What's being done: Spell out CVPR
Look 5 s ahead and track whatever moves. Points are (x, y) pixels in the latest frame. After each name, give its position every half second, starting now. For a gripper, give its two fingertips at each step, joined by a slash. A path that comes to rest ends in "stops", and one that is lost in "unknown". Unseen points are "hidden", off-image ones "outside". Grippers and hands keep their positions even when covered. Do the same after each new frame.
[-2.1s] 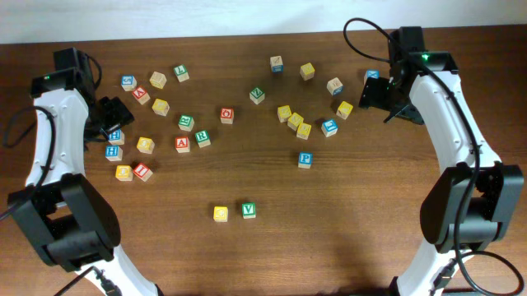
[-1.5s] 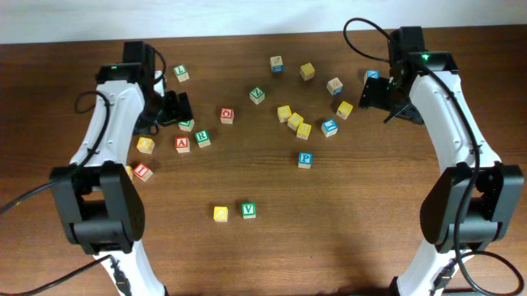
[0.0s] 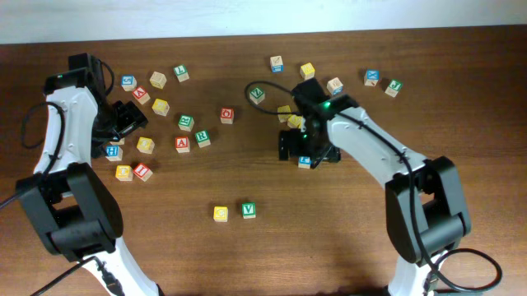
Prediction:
blue P block: (305, 160) (305, 160) (305, 160) (305, 160) (303, 178) (288, 199) (275, 206) stops
robot's right gripper: (284, 156)/(319, 158) (295, 163)/(315, 164) (298, 160)/(311, 161) (300, 158)/(308, 159) (307, 168)/(313, 168) (271, 200)/(278, 199) (264, 207)/(273, 206) (265, 205)/(274, 204) (264, 207)/(275, 206) (264, 208)/(277, 207) (252, 157)/(280, 151)

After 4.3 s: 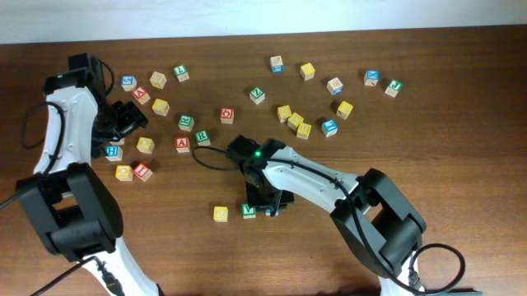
green R block: (203, 139) (203, 139) (203, 139) hidden hidden hidden hidden hidden (312, 187) (300, 197) (295, 210)
robot's right gripper: (266, 207)/(274, 206) (266, 195)/(281, 193) (227, 126)/(261, 120) (189, 138)/(216, 128) (192, 141)/(211, 133) (194, 142)/(208, 136) (200, 141)/(206, 139) (252, 120)/(257, 119) (307, 187)/(311, 186) (294, 196)/(300, 196) (286, 205)/(297, 204)

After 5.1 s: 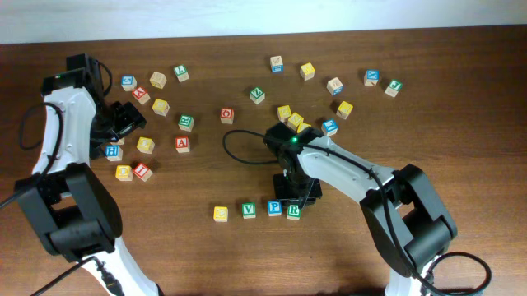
robot's left gripper: (108, 153)/(140, 130) (108, 153)/(140, 130) (108, 153)/(140, 130) (108, 153)/(140, 130) (108, 153)/(140, 130) (108, 153)/(140, 130) (108, 153)/(140, 130) (108, 153)/(140, 130) (119, 153)/(149, 128) (168, 142)/(186, 134) (182, 155)/(182, 155)
robot's right gripper: (286, 206)/(298, 205) (286, 213)/(304, 212) (289, 216)/(302, 215) (287, 210)/(296, 210) (288, 202)/(297, 202) (285, 203)/(300, 204) (295, 174)/(314, 174) (406, 150)/(437, 161) (389, 163)/(431, 179) (379, 154)/(420, 169) (375, 160)/(394, 168)

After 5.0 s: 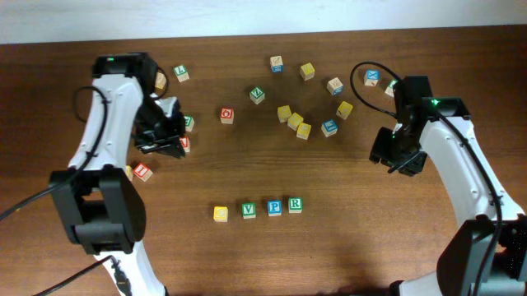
robot's left gripper: (182, 155)/(182, 155) (192, 147)/(192, 147) (187, 184)/(187, 184) (191, 212)/(191, 212) (191, 216)/(191, 216) (197, 212)/(197, 212) (200, 216)/(200, 216) (201, 216)/(201, 216) (210, 216)/(210, 216) (210, 213)/(210, 213) (213, 212)/(213, 212)
robot's right gripper: (375, 160)/(394, 168) (354, 158)/(372, 164) (356, 161)/(362, 162) (326, 178)/(332, 179) (314, 197)/(317, 197) (310, 205)/(310, 205) (307, 207)/(307, 207) (307, 206)/(307, 206) (307, 209)/(308, 209) (301, 207)/(302, 207) (297, 209)/(297, 209)

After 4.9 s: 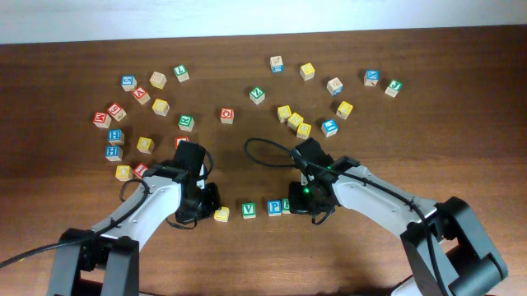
blue P block: (274, 208) (270, 208) (270, 208) (270, 208) (270, 208) (270, 208) (270, 208) (263, 208) stops
green R block: (289, 206) (283, 208) (283, 208) (283, 208) (283, 208) (283, 208) (283, 208) (276, 208) stops
yellow C block: (221, 215) (223, 215) (225, 214) (227, 214) (228, 214) (234, 214) stops
robot's left gripper: (212, 212)/(212, 212) (212, 215)/(212, 215) (214, 219)/(214, 219) (217, 213)/(217, 213) (217, 219)/(217, 219) (223, 217)/(223, 217) (227, 211)/(227, 211) (227, 211)/(227, 211) (227, 211)/(227, 211) (215, 213)/(215, 213) (231, 229)/(231, 229)
robot's right gripper: (297, 208)/(297, 208) (292, 213)/(292, 213) (292, 212)/(292, 212) (292, 212)/(292, 212) (292, 212)/(292, 212) (292, 212)/(292, 212) (292, 212)/(292, 212) (284, 212)/(285, 212) (285, 210)/(286, 210) (285, 210)/(287, 210) (305, 196)/(306, 196)

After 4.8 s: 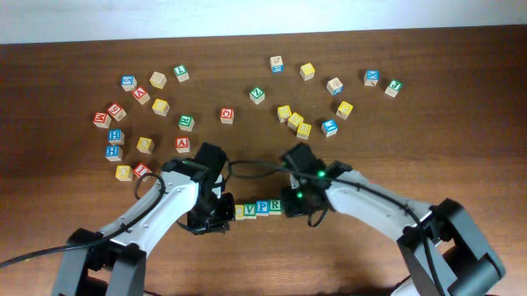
robot's left gripper: (226, 229)/(226, 229) (236, 229)/(236, 229) (238, 224)/(238, 224) (249, 223)/(249, 223) (251, 218)/(251, 218) (255, 222)/(255, 222) (263, 221)/(263, 221) (263, 219)/(263, 219) (262, 218)/(262, 218) (239, 197)/(239, 197) (203, 187)/(203, 187)
robot's right gripper: (291, 207)/(292, 207) (309, 194)/(310, 195) (308, 194)/(311, 195) (309, 194)/(311, 195) (308, 194)/(311, 195) (308, 195)/(311, 195) (309, 197)/(311, 197) (309, 197)/(311, 197) (309, 197)/(311, 197) (307, 198)/(307, 198) (312, 195)/(312, 195)

